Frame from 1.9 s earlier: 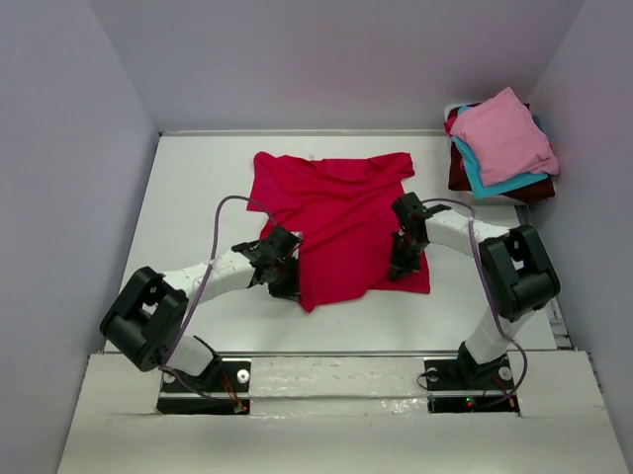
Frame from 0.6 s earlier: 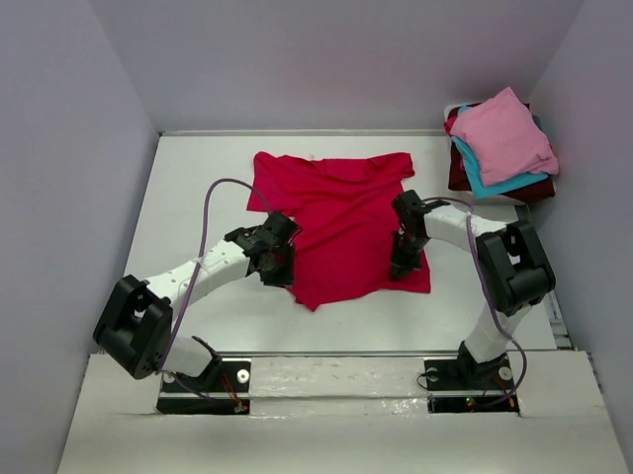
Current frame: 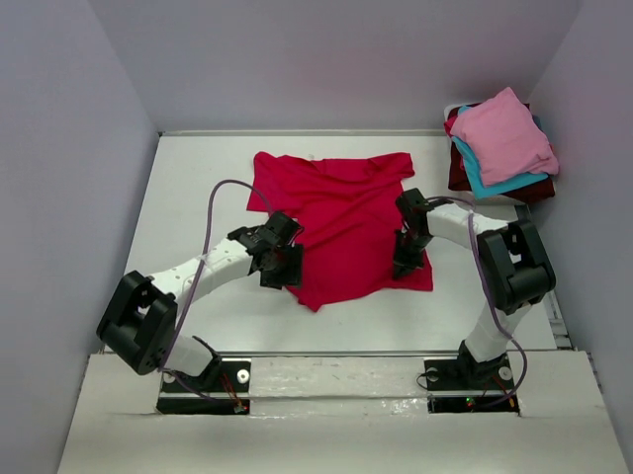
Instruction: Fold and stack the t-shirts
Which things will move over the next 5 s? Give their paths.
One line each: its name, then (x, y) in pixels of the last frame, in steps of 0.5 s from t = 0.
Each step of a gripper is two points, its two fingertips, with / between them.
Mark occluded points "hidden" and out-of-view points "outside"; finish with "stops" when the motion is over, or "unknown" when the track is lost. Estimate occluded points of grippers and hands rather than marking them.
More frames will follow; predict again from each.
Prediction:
red t-shirt: (339, 224) (340, 224) (340, 224) (340, 226) (340, 227) (339, 232) (337, 237) (336, 238) (336, 238) (337, 241) (339, 254)
robot's left gripper: (282, 286)/(300, 286) (293, 289)/(312, 289) (303, 289)/(303, 289) (292, 281)/(292, 281) (276, 286)/(276, 286) (272, 295)/(272, 295) (267, 302)/(267, 302) (259, 280)/(286, 275) (276, 267)/(299, 264) (285, 274)/(293, 273) (276, 291)/(284, 290)
robot's right gripper: (396, 277)/(396, 277) (399, 276)/(399, 276) (400, 276)/(400, 276) (405, 275)/(405, 275) (412, 275)/(412, 275) (421, 285)/(421, 285) (422, 301)/(422, 301) (414, 259)/(428, 264) (410, 251)/(414, 252) (413, 262)/(413, 262) (417, 291)/(417, 292)

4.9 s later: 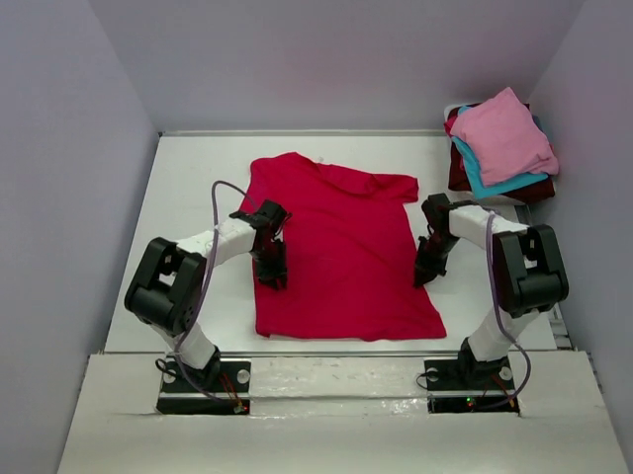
red t-shirt: (338, 251) (341, 268) stops
robot's left gripper: (279, 288)/(286, 287) (267, 307)/(275, 306) (276, 246)/(299, 242) (276, 217)/(297, 212) (272, 204)/(292, 200) (274, 205)/(293, 201) (275, 208)/(294, 204) (276, 209)/(295, 205) (279, 215)/(298, 211) stops
robot's right gripper: (415, 286)/(415, 286) (423, 306)/(423, 306) (406, 231)/(423, 238) (395, 194)/(411, 200) (396, 184)/(411, 189) (396, 202)/(407, 205) (400, 201)/(402, 202) (394, 206)/(411, 209) (403, 205)/(420, 203) (414, 207)/(428, 204) (399, 207)/(413, 203)

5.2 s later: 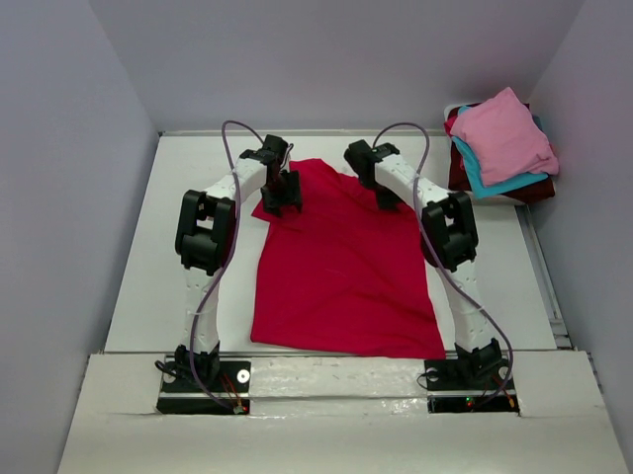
robot's left gripper: (283, 215)/(301, 212) (283, 216)/(301, 213) (283, 216)/(302, 213) (283, 217)/(301, 213) (279, 222)/(298, 219) (275, 219)/(294, 216) (274, 214)/(294, 211) (269, 215)/(289, 209) (263, 220)/(283, 213) (250, 212)/(268, 202) (252, 193)/(270, 182)
robot's right gripper: (400, 207)/(413, 203) (401, 207)/(409, 204) (406, 205)/(406, 205) (410, 177)/(410, 177) (446, 184)/(446, 184) (423, 193)/(452, 193) (398, 195)/(428, 197) (387, 215)/(417, 217) stops

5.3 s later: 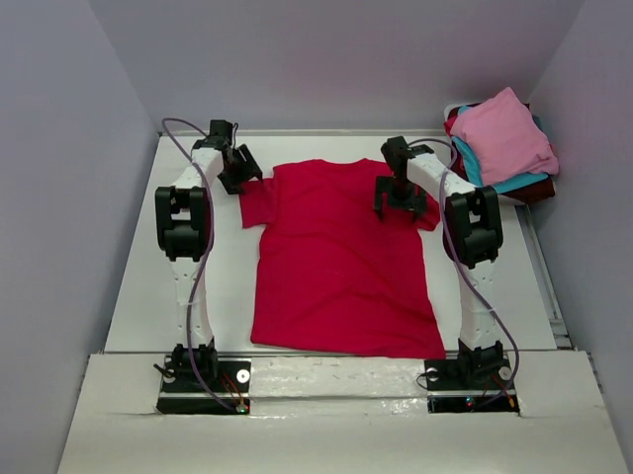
red t-shirt: (341, 257) (339, 256) (337, 255) (338, 254) (338, 254) (338, 254) (335, 254) (324, 254) (315, 253) stops
robot's left gripper: (244, 193)/(261, 181) (232, 198)/(249, 186) (217, 194)/(234, 182) (222, 191)/(240, 180) (279, 172)/(300, 165) (290, 208)/(310, 201) (283, 212)/(302, 204) (251, 213)/(270, 202) (246, 214)/(265, 203) (237, 215)/(256, 204) (235, 216)/(254, 204)
robot's right gripper: (385, 218)/(414, 220) (385, 218)/(414, 220) (385, 218)/(414, 220) (390, 214)/(419, 216) (391, 208)/(420, 210) (388, 209)/(418, 211) (385, 212)/(414, 215) (381, 210)/(410, 213) (386, 207)/(415, 208) (398, 193)/(427, 194) (409, 201)/(438, 203)

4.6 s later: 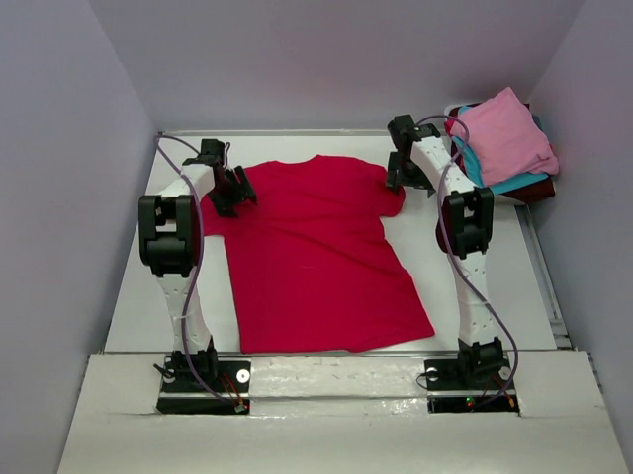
red t-shirt: (311, 252) (311, 252) (311, 252) (311, 252) (311, 252) (311, 252) (309, 251) (307, 250) (300, 249) (287, 245) (279, 242)
robot's left gripper: (236, 215)/(255, 204) (235, 216)/(254, 205) (235, 216)/(254, 205) (239, 207)/(259, 197) (289, 163)/(309, 161) (309, 184)/(328, 183) (316, 187)/(334, 186) (309, 185)/(328, 184) (288, 179)/(307, 176) (270, 177)/(289, 173) (256, 178)/(276, 173)
robot's right gripper: (402, 193)/(431, 195) (410, 202)/(439, 205) (413, 187)/(443, 192) (400, 189)/(429, 194) (380, 222)/(399, 225) (374, 271)/(393, 275) (373, 296)/(393, 301) (367, 301)/(386, 306) (365, 310)/(385, 315) (359, 305)/(378, 311) (353, 294)/(373, 301)

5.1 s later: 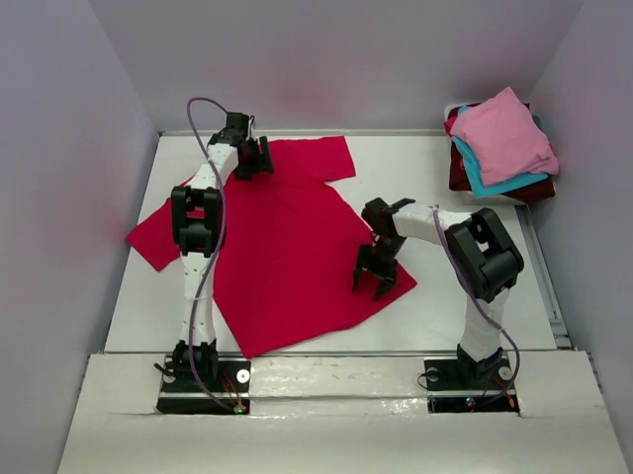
red t-shirt: (277, 242) (270, 237) (264, 228) (266, 227) (267, 226) (268, 226) (268, 227) (266, 229) (264, 233) (267, 233) (285, 235)
robot's left gripper: (251, 179)/(271, 173) (238, 185)/(259, 179) (227, 199)/(248, 192) (222, 197)/(243, 187) (235, 165)/(256, 157) (259, 172)/(279, 167) (255, 175)/(275, 170) (239, 178)/(260, 173) (221, 187)/(241, 181) (219, 201)/(239, 193) (222, 217)/(241, 208)
robot's right gripper: (354, 291)/(374, 299) (358, 260)/(376, 269) (365, 218)/(382, 229) (375, 203)/(390, 214) (376, 206)/(395, 217) (347, 240)/(368, 248) (332, 268)/(354, 274) (332, 277)/(354, 284) (342, 271)/(363, 280) (355, 235)/(375, 245) (377, 215)/(395, 227)

